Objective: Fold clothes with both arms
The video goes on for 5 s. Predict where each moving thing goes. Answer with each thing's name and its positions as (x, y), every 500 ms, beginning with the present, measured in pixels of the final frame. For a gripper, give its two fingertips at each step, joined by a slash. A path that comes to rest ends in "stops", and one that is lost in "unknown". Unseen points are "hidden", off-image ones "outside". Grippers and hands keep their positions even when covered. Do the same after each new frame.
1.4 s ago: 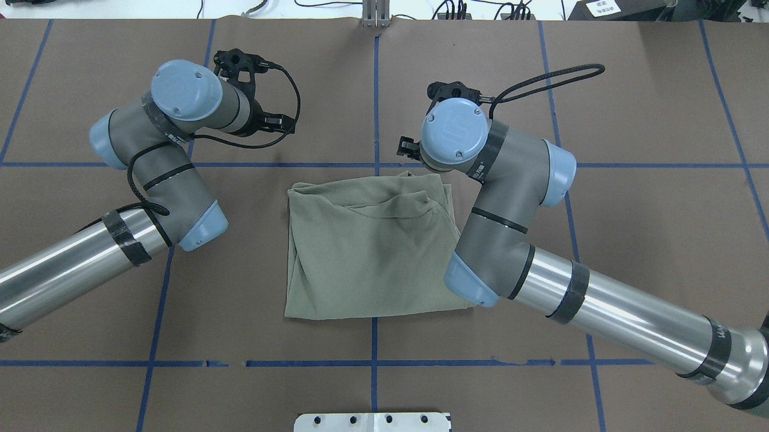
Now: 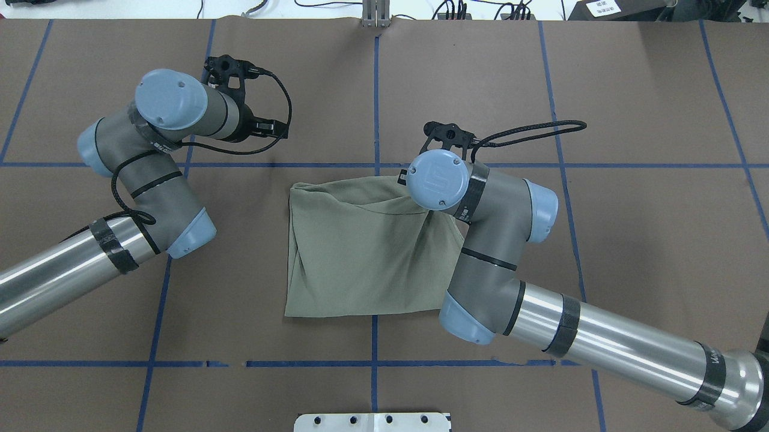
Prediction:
olive green garment: (375, 248) (379, 244) (384, 241) stops
robot's left gripper: (242, 128)/(282, 134) (241, 129)/(281, 134) (240, 133)/(279, 139) (173, 119)/(215, 135) outside/(39, 110) outside outside outside outside stops
robot's right gripper: (430, 188)/(431, 189) (442, 172)/(444, 173) (434, 155)/(463, 159) (496, 122)/(541, 118) (660, 91)/(709, 75) outside outside outside outside stops

